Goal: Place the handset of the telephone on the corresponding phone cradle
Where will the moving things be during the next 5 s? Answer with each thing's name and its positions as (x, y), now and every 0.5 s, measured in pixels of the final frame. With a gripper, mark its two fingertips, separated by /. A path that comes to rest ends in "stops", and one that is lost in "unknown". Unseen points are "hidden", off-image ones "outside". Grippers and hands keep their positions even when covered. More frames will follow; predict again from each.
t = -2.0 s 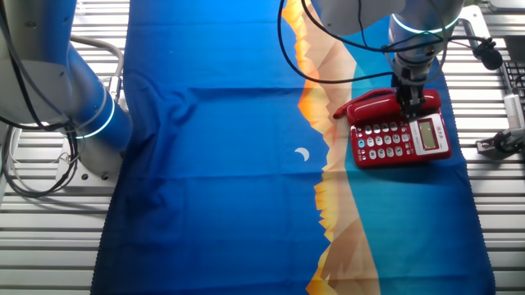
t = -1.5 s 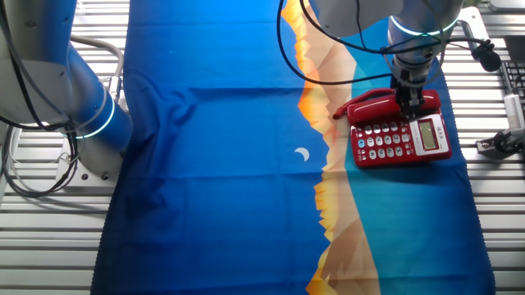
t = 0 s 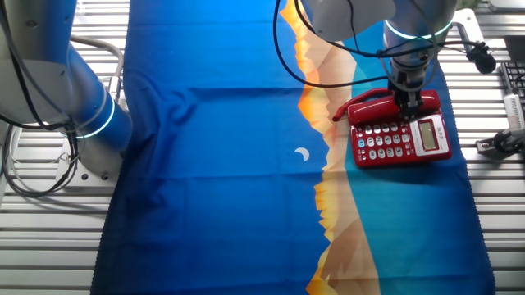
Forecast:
gripper: (400, 98)/(405, 115) (400, 98)/(405, 115) (400, 98)/(405, 115) (399, 97)/(405, 116) (399, 96)/(406, 118) (399, 96)/(406, 118) (398, 93)/(407, 119) (398, 91)/(408, 120) (397, 86)/(410, 123) stops

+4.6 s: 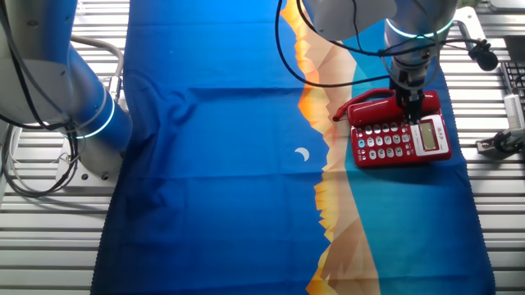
gripper: (399, 85)/(409, 122) (398, 85)/(409, 122) (399, 88)/(408, 120) (398, 85)/(408, 122) (400, 90)/(408, 120) (399, 90)/(407, 119) (399, 90)/(407, 120) (400, 91)/(408, 121) (400, 93)/(407, 120) (400, 96)/(406, 118) (401, 99)/(405, 116)

